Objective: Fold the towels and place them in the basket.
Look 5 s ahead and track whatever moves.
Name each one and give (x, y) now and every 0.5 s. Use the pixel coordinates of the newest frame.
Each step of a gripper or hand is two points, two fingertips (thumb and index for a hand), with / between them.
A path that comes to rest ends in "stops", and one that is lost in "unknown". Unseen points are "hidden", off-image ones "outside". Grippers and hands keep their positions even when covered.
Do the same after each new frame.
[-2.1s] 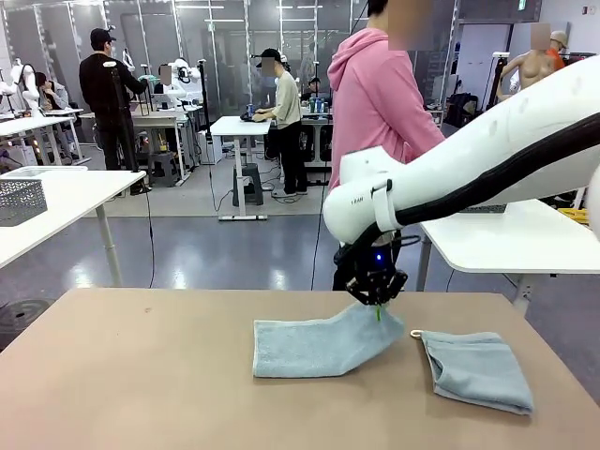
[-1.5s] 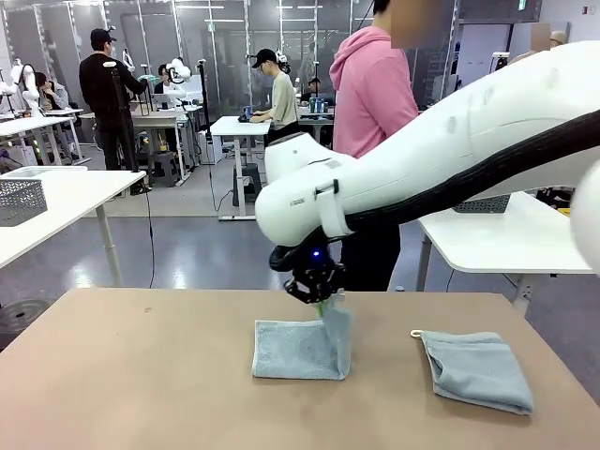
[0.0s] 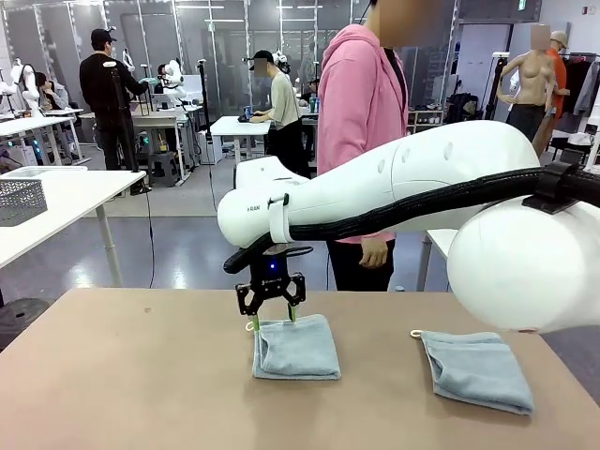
light blue towel: (296, 349) (296, 349) (296, 349) (296, 349) (296, 349) (296, 349) (296, 349) (296, 349) (293, 349) (283, 348) (272, 347)
human hand on the left: (385, 260)/(377, 267) (365, 254)/(357, 261) (363, 250)/(356, 256) (339, 248)/(334, 255) (271, 258)/(267, 264) (247, 256)/(244, 264) (258, 257)/(255, 265) (279, 262)/(275, 269) (304, 268)/(301, 276) (316, 269)/(312, 277) (310, 273)/(307, 281)
human hand on the right: outside outside outside (387, 237)/(386, 250) outside (343, 253)/(348, 263) (350, 260)/(355, 269) (354, 263)/(359, 273) outside outside outside
robot's right gripper: (290, 322)/(259, 329) (296, 318)/(256, 326) (294, 318)/(255, 326) (293, 310)/(252, 314) (346, 328)/(310, 316) (347, 347)/(320, 324) (342, 354)/(316, 328) (337, 353)/(312, 328) (327, 353)/(304, 329) (312, 350)/(297, 334) (299, 344)/(297, 342)

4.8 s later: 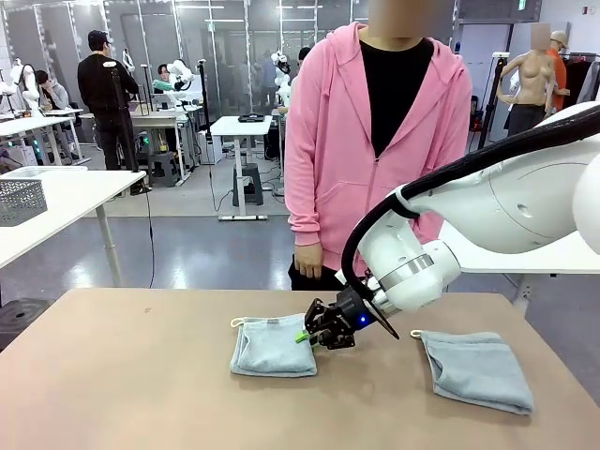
light blue towel: (274, 347) (270, 347) (268, 347) (295, 340) (351, 337) (413, 340) (471, 342) (489, 355) (502, 374) (506, 385) (506, 385)
human hand on the left: (321, 271)/(318, 278) (294, 276)/(291, 284) (280, 281)/(277, 289) (276, 282)/(273, 291) (276, 282)/(273, 291) (278, 282)/(275, 291) (280, 282)/(277, 291) stops
robot's right gripper: (301, 344)/(299, 342) (296, 343)/(295, 342) (297, 343)/(295, 342) (307, 320)/(306, 318) (371, 295)/(369, 294) (420, 300)/(418, 300) (483, 317)/(480, 317) (537, 339)/(517, 339) (549, 346)/(504, 348) (555, 339)/(504, 341) (555, 339)/(504, 341)

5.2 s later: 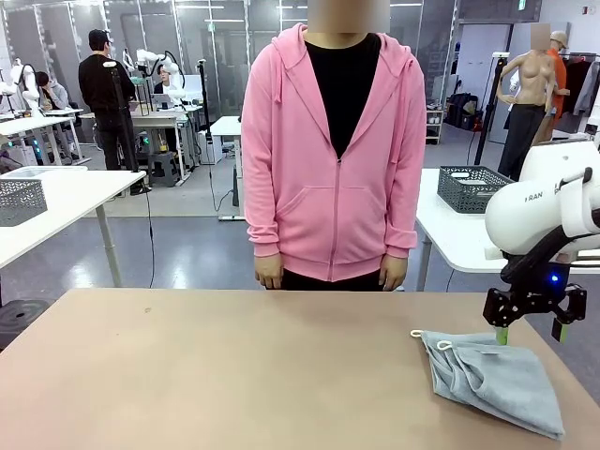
light blue towel: (506, 385) (506, 385) (506, 385) (506, 385) (506, 385) (505, 380) (494, 349) (471, 290) (448, 231) (479, 174) (480, 180)
light blue towel: (476, 370) (476, 370) (476, 370) (476, 370) (476, 370) (475, 370) (469, 356) (458, 299) (447, 243) (474, 180) (476, 184)
human hand on the left: (282, 280)/(279, 289) (283, 280)/(280, 289) (283, 279)/(280, 289) (285, 279)/(281, 289) (286, 278)/(283, 287) (287, 263)/(283, 272) (292, 247)/(287, 255) (290, 265)/(286, 272) (289, 282)/(284, 289) (362, 273)/(353, 280) (396, 251)/(385, 257)
human hand on the right: (381, 282)/(384, 291) (381, 284)/(386, 292) (382, 286)/(387, 293) (384, 287)/(389, 294) (413, 293)/(420, 302) (518, 323)/(542, 339) (512, 335)/(536, 343) (478, 273)/(496, 278) (444, 211)/(456, 213) (455, 163)/(469, 163) (452, 151)/(464, 148)
robot's right gripper: (555, 339)/(504, 341) (555, 339)/(504, 341) (562, 305)/(511, 307) outside/(579, 212) outside outside stops

